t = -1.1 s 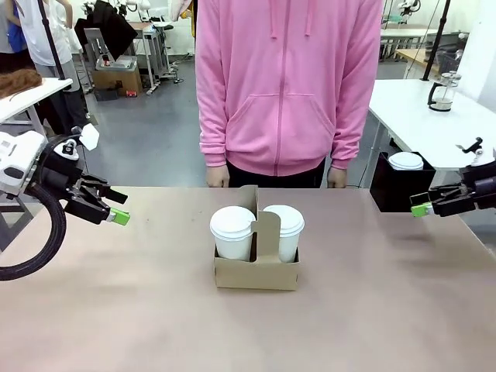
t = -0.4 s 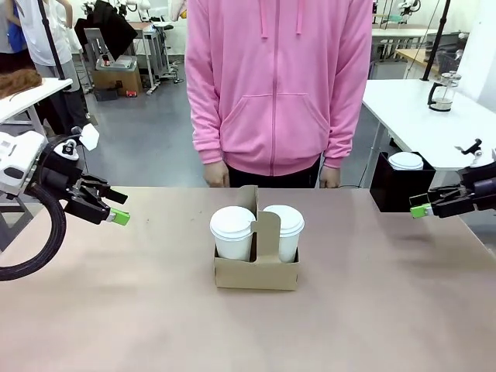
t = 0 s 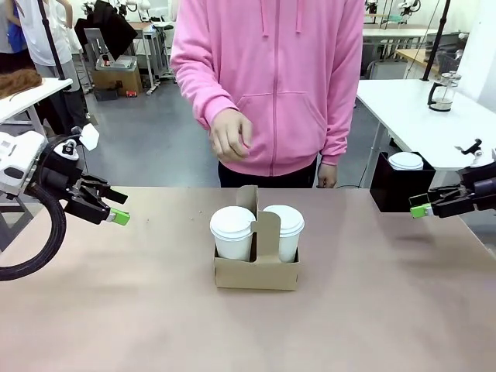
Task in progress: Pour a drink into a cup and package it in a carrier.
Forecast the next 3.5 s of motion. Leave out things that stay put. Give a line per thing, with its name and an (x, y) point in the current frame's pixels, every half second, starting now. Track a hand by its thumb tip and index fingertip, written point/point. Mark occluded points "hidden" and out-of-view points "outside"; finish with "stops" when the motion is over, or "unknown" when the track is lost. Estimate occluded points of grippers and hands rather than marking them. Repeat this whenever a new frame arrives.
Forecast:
brown cardboard cup carrier: (257, 246) (259, 245) (260, 205) (319, 141) (391, 95) (449, 96) (460, 97) (460, 97)
white lidded paper cup: (233, 239) (235, 237) (246, 196) (321, 133) (403, 90) (462, 93) stops
white lidded paper cup: (282, 238) (284, 238) (282, 190) (322, 128) (381, 88) (436, 95) (453, 95) (453, 95)
hand on the left: (249, 146)/(245, 156) (265, 203)/(261, 217) (271, 160)/(279, 161) (335, 101)/(341, 101) (401, 64)/(406, 64) (462, 71)/(466, 70) (475, 73)/(484, 71) (415, 112)/(410, 119)
hand on the right: (320, 185)/(325, 189) (322, 179)/(319, 184) (308, 164)/(304, 169) outside outside outside outside outside

